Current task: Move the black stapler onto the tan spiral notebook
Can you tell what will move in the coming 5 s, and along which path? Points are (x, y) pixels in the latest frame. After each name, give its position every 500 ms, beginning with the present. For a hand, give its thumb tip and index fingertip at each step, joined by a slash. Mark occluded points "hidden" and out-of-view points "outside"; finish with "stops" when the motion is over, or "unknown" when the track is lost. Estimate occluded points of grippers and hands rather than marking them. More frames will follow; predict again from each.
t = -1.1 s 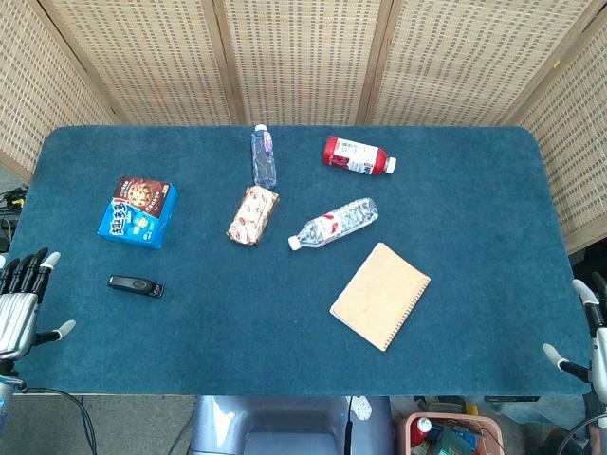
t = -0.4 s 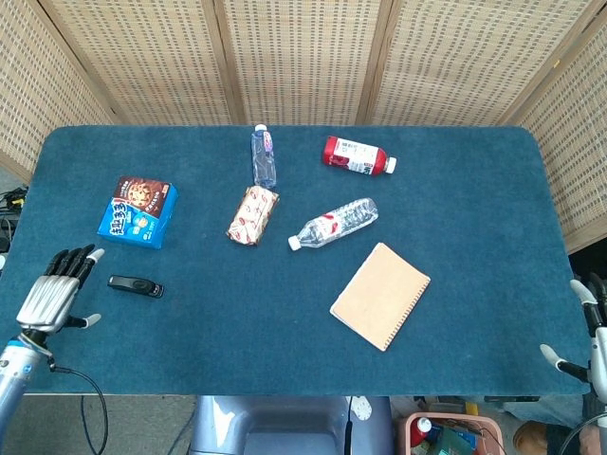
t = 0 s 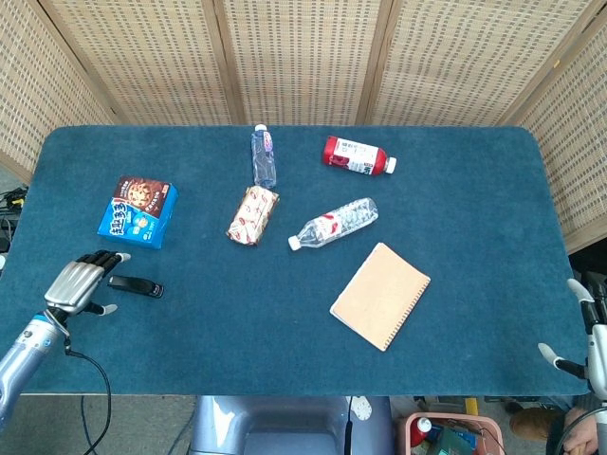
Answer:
black stapler: (136, 286) (136, 286) (161, 284) (215, 282) (293, 284) (298, 285) stops
left robot hand: (116, 307)/(129, 256) (132, 300)/(140, 274) (157, 294)/(167, 276) (205, 295)/(223, 274) (286, 299)/(310, 274) (284, 300)/(326, 255) (218, 269)/(243, 200) (89, 288)/(72, 218) (74, 292)/(53, 223) stops
right robot hand: (539, 344)/(568, 280) (538, 343)/(567, 279) (542, 343)/(573, 279) (550, 342)/(585, 279) (567, 342)/(605, 282) (567, 343)/(603, 282) (546, 341)/(574, 277) (465, 317)/(458, 249) (374, 304)/(336, 255) (310, 294)/(280, 275) (298, 296)/(271, 289)

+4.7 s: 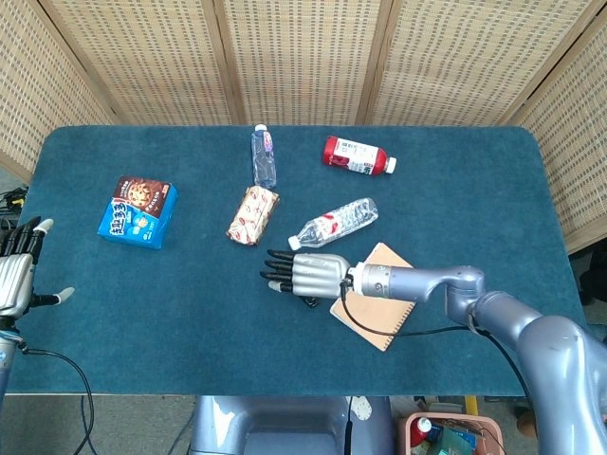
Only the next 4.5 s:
black stapler: (298, 285) (298, 285) (298, 285) (298, 282) (331, 285) (366, 289) (383, 290) stops
left robot hand: (74, 289)/(52, 221) (75, 288)/(53, 220) (75, 286)/(53, 218) (76, 286)/(54, 219) (81, 290)/(63, 222) (85, 293)/(68, 225) (83, 293)/(65, 225) (82, 293)/(65, 225) (81, 300)/(63, 231) (79, 309)/(59, 240)
right robot hand: (302, 295)/(269, 284) (295, 297)/(272, 292) (293, 294)/(280, 294) (295, 289)/(284, 290) (325, 295)/(314, 292) (355, 300)/(345, 292) (367, 299)/(354, 284) (375, 292)/(358, 266) (434, 286)/(420, 241) (503, 291)/(490, 230)

